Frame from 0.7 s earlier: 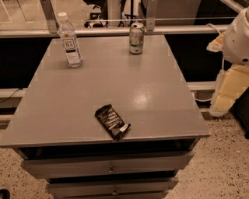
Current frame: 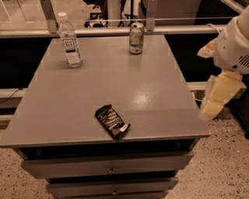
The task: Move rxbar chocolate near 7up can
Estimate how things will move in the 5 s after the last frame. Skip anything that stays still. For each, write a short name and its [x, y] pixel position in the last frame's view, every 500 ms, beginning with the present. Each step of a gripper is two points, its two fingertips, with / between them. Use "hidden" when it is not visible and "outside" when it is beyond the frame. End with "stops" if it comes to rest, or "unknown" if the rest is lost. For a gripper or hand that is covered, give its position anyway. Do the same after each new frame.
black rxbar chocolate bar: [112, 122] [112, 122] [112, 122] [112, 122] [112, 122] [112, 119] [112, 120] [118, 117] [133, 105] [148, 83] [154, 78]
robot gripper: [205, 118]/[198, 54] [171, 129]/[171, 68] [138, 140]/[143, 82] [125, 146]/[135, 91] [117, 150]/[131, 97] [114, 138]/[123, 110] [115, 132]/[120, 118] [121, 125]/[124, 117] [131, 108]/[133, 105] [147, 85]/[149, 81] [153, 79]/[155, 75]

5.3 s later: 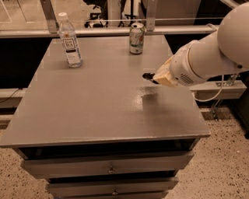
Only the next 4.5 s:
black rxbar chocolate bar: [154, 79] [155, 65] [154, 55] [146, 54] [142, 55] [144, 55] stops
robot gripper: [153, 79]/[155, 76] [155, 65]/[157, 62] [154, 56]/[156, 52] [147, 54]/[148, 51] [143, 54]/[144, 51] [144, 55]/[146, 52] [144, 56]/[146, 52] [143, 66]/[154, 38] [149, 70]/[168, 27] [160, 66]/[181, 26]

